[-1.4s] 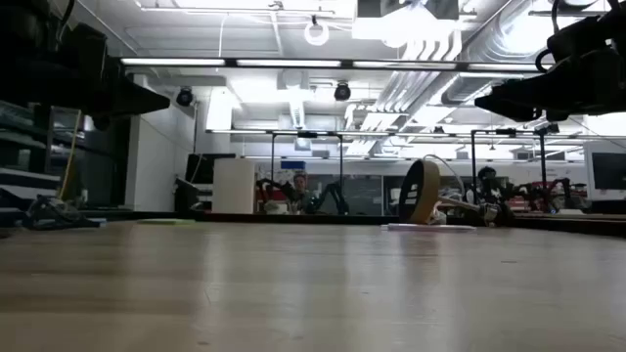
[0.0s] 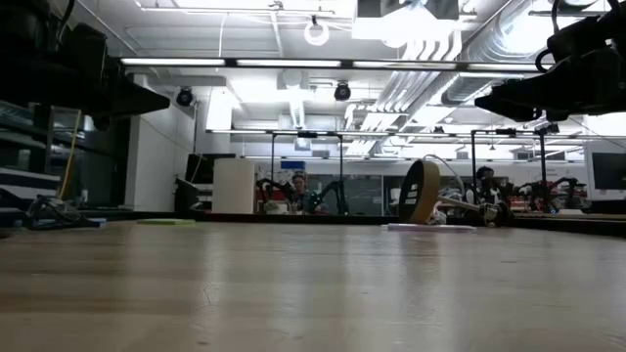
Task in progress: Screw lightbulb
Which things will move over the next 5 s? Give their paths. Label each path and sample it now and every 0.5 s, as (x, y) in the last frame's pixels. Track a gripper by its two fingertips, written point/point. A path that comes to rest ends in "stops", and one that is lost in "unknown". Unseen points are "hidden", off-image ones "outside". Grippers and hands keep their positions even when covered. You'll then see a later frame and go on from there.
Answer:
wooden lamp base with socket and cord: (440, 198) (440, 198) (440, 198) (440, 198) (440, 198) (440, 198) (440, 198) (440, 198) (440, 198) (440, 198) (427, 175)
robot's left gripper: (172, 104)/(172, 104) (172, 104)/(172, 104) (172, 104)/(172, 104) (172, 104)/(172, 104) (172, 104)/(172, 104) (172, 104)/(172, 104) (172, 100)/(172, 100) (174, 28)/(174, 28) (252, 43)/(252, 43) (239, 67)/(246, 59) (235, 72)/(244, 63)
robot's right gripper: (491, 94)/(474, 105) (491, 94)/(474, 105) (491, 94)/(474, 105) (491, 94)/(474, 105) (494, 31)/(476, 69) outside/(463, 13) outside/(433, 14) outside/(438, 15) (436, 97)/(467, 111) (411, 170)/(442, 176) (405, 187)/(429, 190)

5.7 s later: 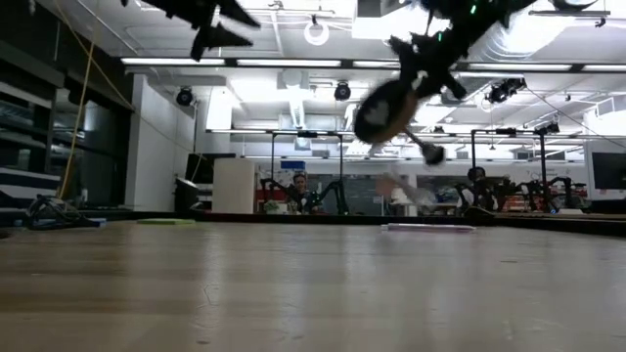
wooden lamp base with socket and cord: (395, 121) (362, 80) (328, 39) (323, 30) (320, 27) (304, 39) (263, 72) (278, 79) (285, 76) (284, 68) (291, 72)
robot's left gripper: (255, 39)/(261, 22) (264, 1)/outside (274, 13)/outside outside outside (277, 5)/outside (244, 61)/(242, 57) (269, 58)/(267, 57) (272, 54)/(271, 53) (269, 48)/(268, 46) (260, 60)/(257, 56)
robot's right gripper: (387, 95)/(394, 101) outside/(359, 10) outside/(344, 2) outside outside outside/(351, 5) outside/(356, 27) (313, 16)/(319, 37) (302, 54)/(307, 63) (298, 55)/(303, 60) (305, 58)/(308, 59)

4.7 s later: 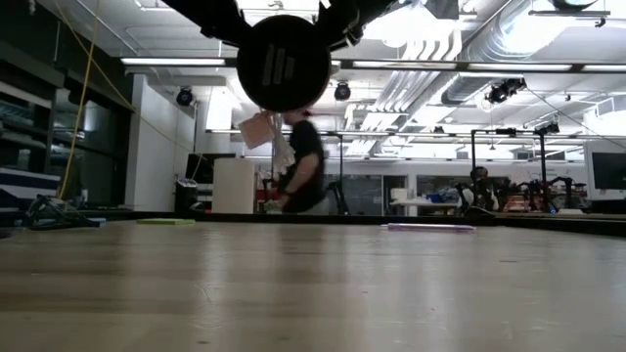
wooden lamp base with socket and cord: (284, 67) (296, 75) (302, 78) (298, 73) (297, 64) (297, 55) (298, 50) (292, 61) (245, 91) (240, 63) (249, 19)
robot's left gripper: (269, 48)/(268, 46) (242, 59)/(241, 47) (232, 37)/outside (251, 56)/(273, 28) (270, 57)/(285, 31) (272, 59)/(285, 35) (281, 50)/(286, 38) (273, 60)/(278, 50) (218, 82)/(228, 77) (232, 30)/(240, 24) outside
robot's right gripper: (299, 55)/(302, 58) (313, 64)/(314, 63) (319, 66)/(319, 61) (308, 64)/(310, 56) (307, 52)/(310, 44) (306, 49)/(308, 41) (306, 42)/(309, 34) (301, 41)/(313, 20) (335, 2)/outside (352, 6)/(369, 28) (324, 23)/(330, 36)

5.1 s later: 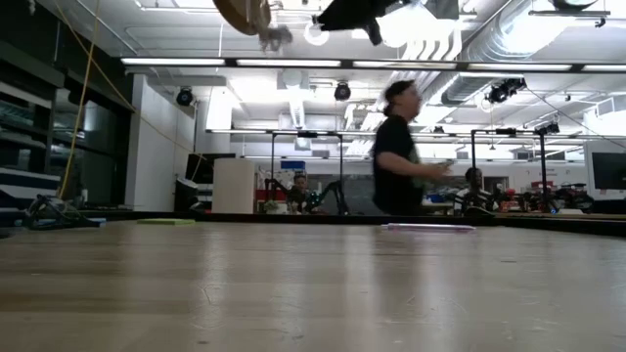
wooden lamp base with socket and cord: (250, 10) (282, 2) (279, 2) (285, 4) (287, 13) (295, 26) (290, 17) (290, 9) (291, 8) (292, 7) (288, 10)
robot's left gripper: outside outside outside outside outside (290, 25)/(297, 17) (274, 14)/(281, 6) outside outside outside outside
robot's right gripper: (318, 23)/(319, 27) (283, 7)/(283, 7) (300, 18)/(300, 18) (316, 14)/(316, 14) (314, 7)/(314, 7) (310, 12)/(310, 12) outside/(354, 1) (341, 19)/(350, 30) (332, 31)/(341, 38) (327, 36)/(337, 39) (340, 41)/(344, 40)

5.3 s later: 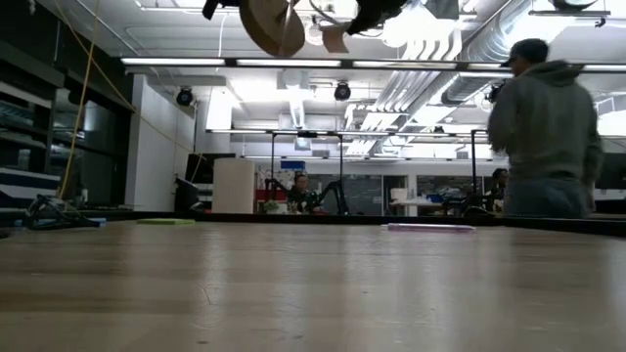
wooden lamp base with socket and cord: (284, 14) (285, 36) (280, 31) (272, 12) (251, 4) (226, 12) (223, 36) (227, 66) stops
green sticky note pad: (166, 222) (166, 222) (166, 222) (166, 222) (166, 222) (166, 222) (173, 222) (183, 222) stops
robot's left gripper: (264, 6)/outside (261, 32)/(267, 25) (251, 23)/(259, 19) (246, 1)/outside outside outside (200, 39)/(208, 33) (204, 58)/(211, 51) stops
robot's right gripper: (352, 35)/(356, 33) (360, 12)/(363, 9) outside outside outside/(349, 1) (358, 8)/(365, 22) (415, 44)/(417, 68) outside outside outside outside

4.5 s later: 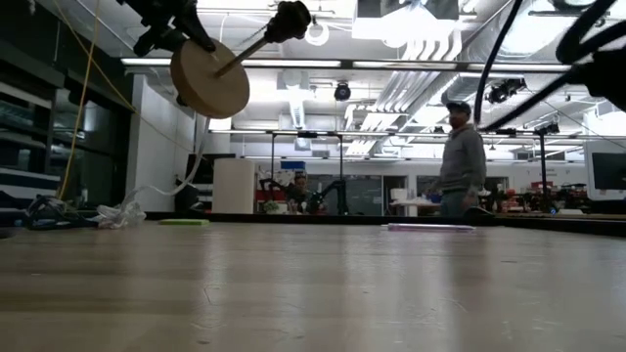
wooden lamp base with socket and cord: (229, 66) (230, 66) (232, 65) (234, 63) (235, 59) (238, 54) (243, 52) (250, 54) (255, 64) (253, 85) (237, 94)
white lightbulb: hidden hidden hidden hidden (467, 23) (388, 5) (383, 14) (388, 31) (389, 56) (381, 88) (369, 93)
green sticky note pad: (184, 222) (184, 222) (184, 222) (184, 222) (184, 222) (186, 222) (198, 222) (214, 221) (225, 221) stops
robot's left gripper: (207, 59)/(214, 51) (205, 61)/(212, 53) (208, 57)/(215, 50) (209, 55)/(216, 47) (215, 44)/(221, 40) (220, 35)/(224, 32) (220, 34)/(225, 32) (242, 19)/(246, 17) (229, 53)/(236, 52) (231, 69)/(241, 66) (215, 71)/(225, 70)
robot's right gripper: outside outside outside outside (384, 17)/(397, 40) outside outside/(344, 23) (337, 6)/(339, 31) (375, 71)/(382, 80) (364, 100)/(366, 95) (350, 107)/(352, 100)

